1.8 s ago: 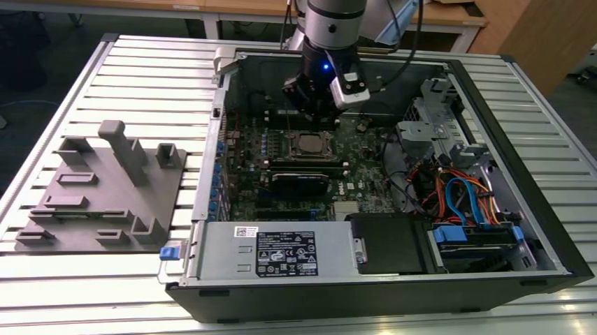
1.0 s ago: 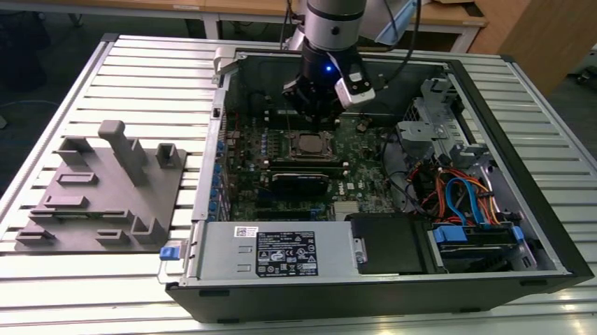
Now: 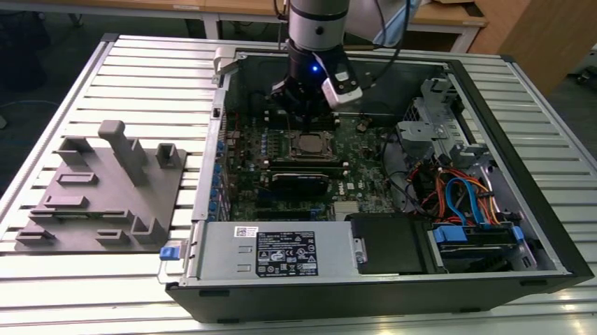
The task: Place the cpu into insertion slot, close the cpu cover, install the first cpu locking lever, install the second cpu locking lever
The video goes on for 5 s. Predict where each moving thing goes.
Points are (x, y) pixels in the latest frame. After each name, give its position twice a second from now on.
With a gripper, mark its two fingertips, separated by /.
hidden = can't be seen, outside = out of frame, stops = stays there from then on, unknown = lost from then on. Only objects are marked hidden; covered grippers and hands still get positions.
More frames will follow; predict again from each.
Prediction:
gripper: (306, 134)/(305, 134) (305, 135)/(305, 135) (305, 135)/(305, 135) (305, 135)/(305, 135) (303, 134)/(303, 134) (295, 134)/(295, 134) (293, 134)/(293, 134) (292, 133)/(292, 133) (289, 132)/(289, 132) stops

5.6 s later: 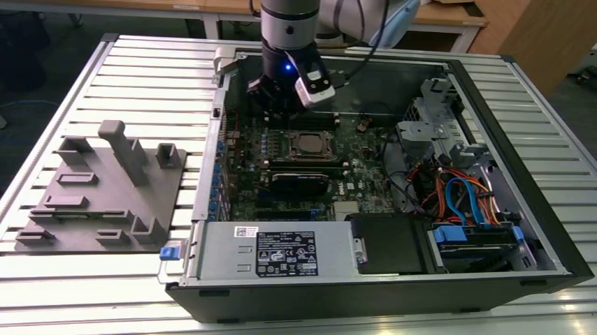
gripper: (285, 131)/(285, 131) (283, 131)/(283, 131) (283, 129)/(282, 129) (282, 126)/(282, 126) (282, 124)/(282, 124) (282, 121)/(281, 121) stops

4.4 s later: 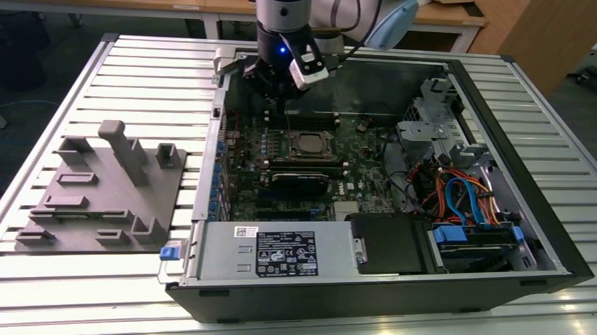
metal cpu locking lever: (288, 120) (288, 119) (289, 119) (291, 119) (295, 119) (303, 122) stops

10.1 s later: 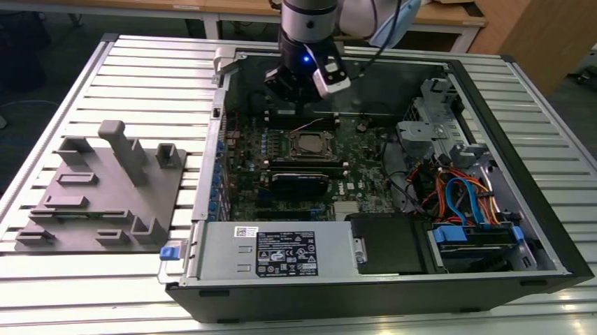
gripper: (298, 119)/(298, 119) (301, 120)/(300, 120) (302, 121)/(302, 121) (303, 123)/(303, 123) (304, 123)/(304, 123) (306, 123)/(305, 123) (307, 123)/(307, 123) (309, 124)/(309, 124) stops

